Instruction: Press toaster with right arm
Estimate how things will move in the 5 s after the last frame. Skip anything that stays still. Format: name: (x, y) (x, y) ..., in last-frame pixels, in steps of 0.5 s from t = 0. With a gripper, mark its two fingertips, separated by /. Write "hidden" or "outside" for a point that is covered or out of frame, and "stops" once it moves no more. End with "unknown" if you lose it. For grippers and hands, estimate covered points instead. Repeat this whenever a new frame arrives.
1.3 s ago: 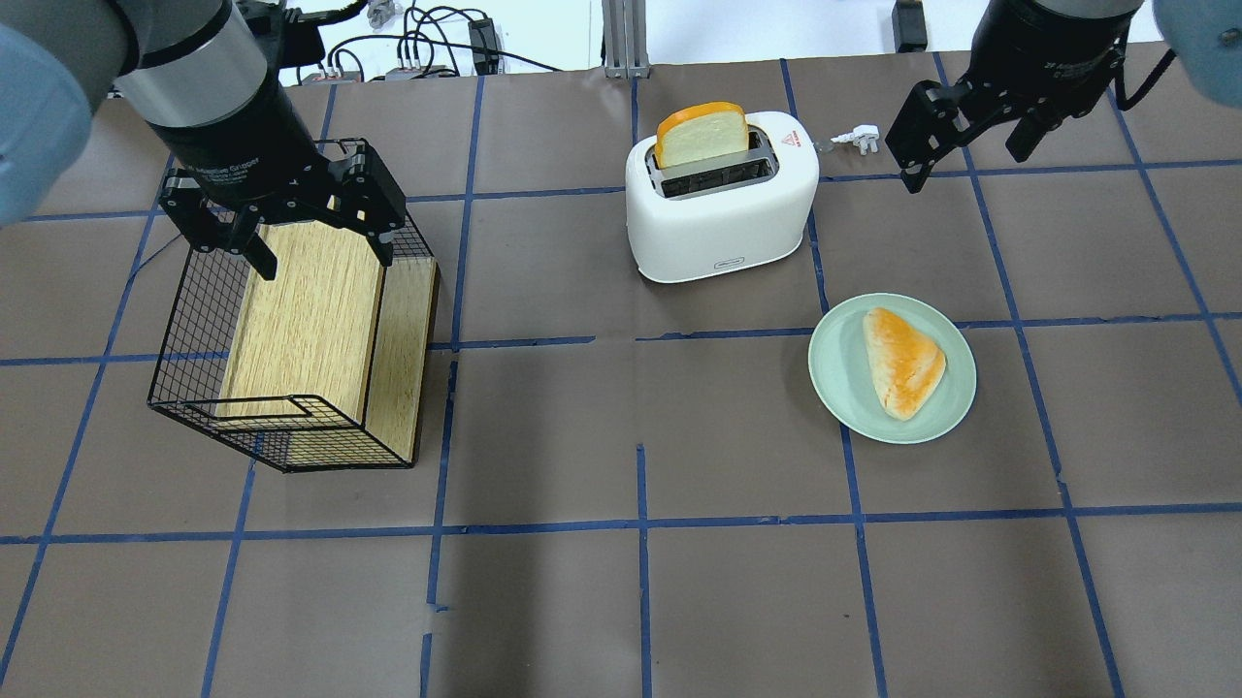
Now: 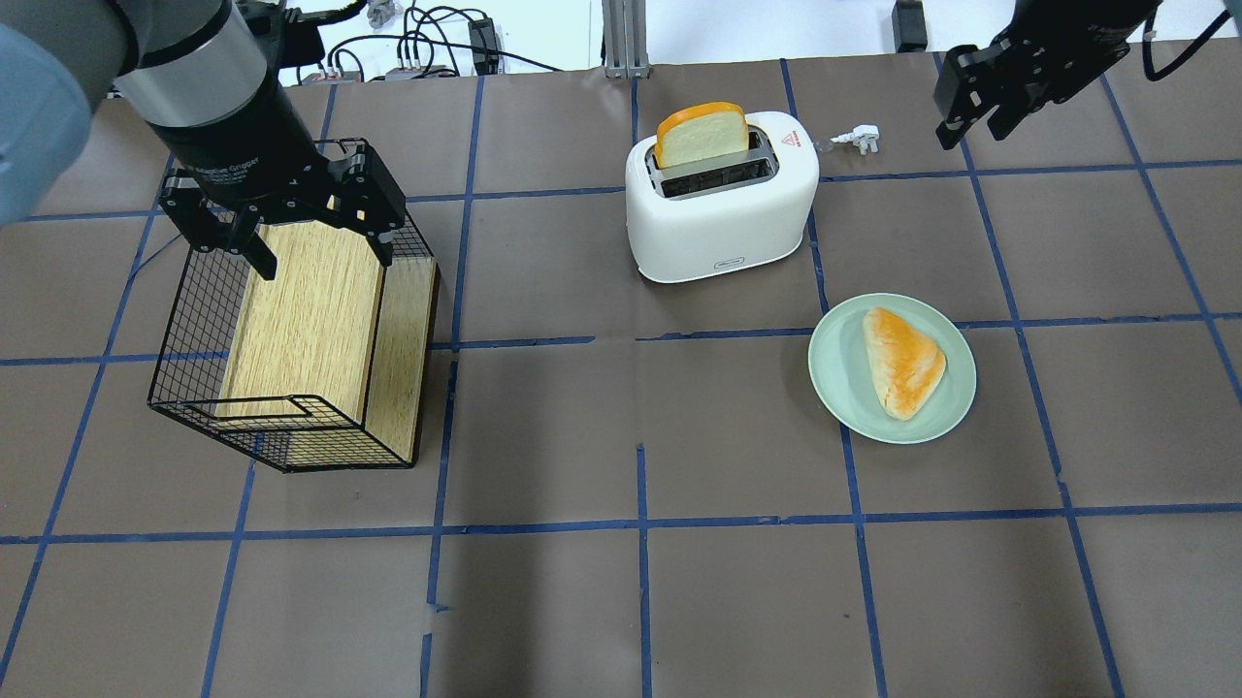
toaster lever: (813, 140) (813, 140) (813, 140) (814, 142) (814, 147) (815, 153) (815, 162) (815, 165) (815, 157) (814, 142) (813, 140)
robot's right gripper: (938, 140)/(995, 129) (935, 89)/(936, 89) (878, 106)/(878, 106) (841, 130)/(841, 130) (822, 141)/(822, 141) (821, 154)/(821, 154) (823, 162)/(823, 162) (821, 166)/(821, 166) (821, 166)/(821, 166) (851, 118)/(858, 118) (880, 65)/(936, 43)

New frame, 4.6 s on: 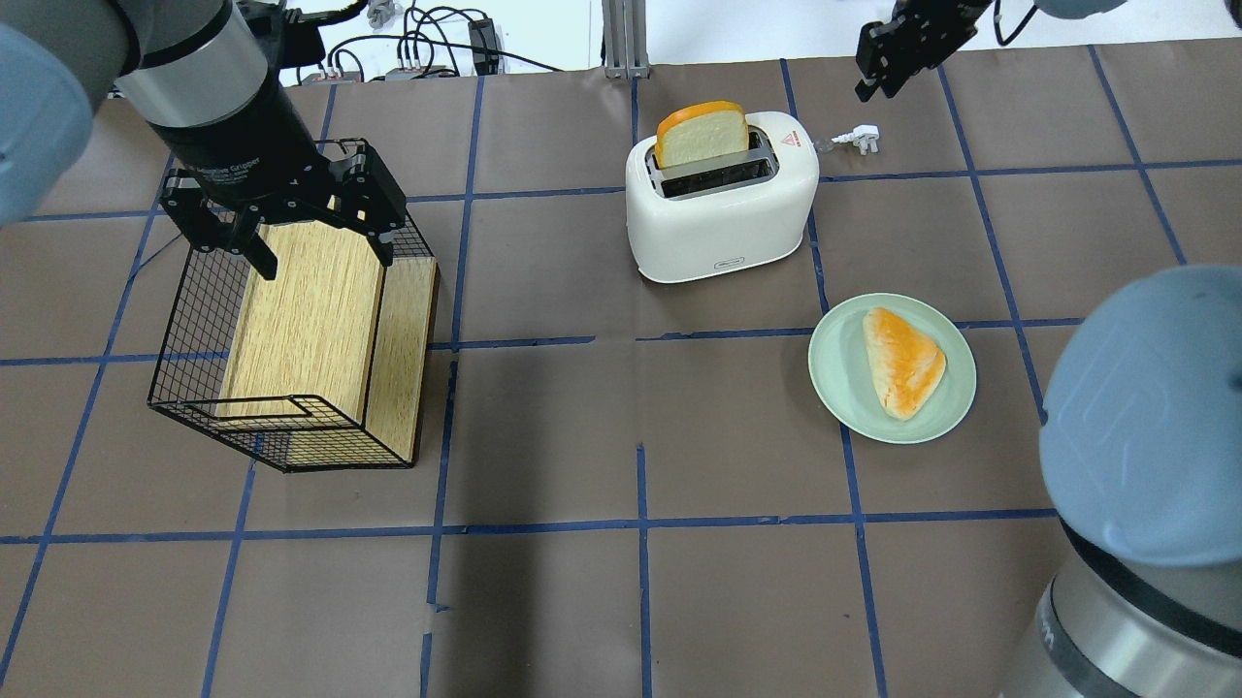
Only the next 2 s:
robot's right gripper: (862, 97)/(883, 94) (879, 64)/(949, 35) (894, 155)/(974, 118) (914, 207)/(1000, 171) (917, 209)/(1005, 173)

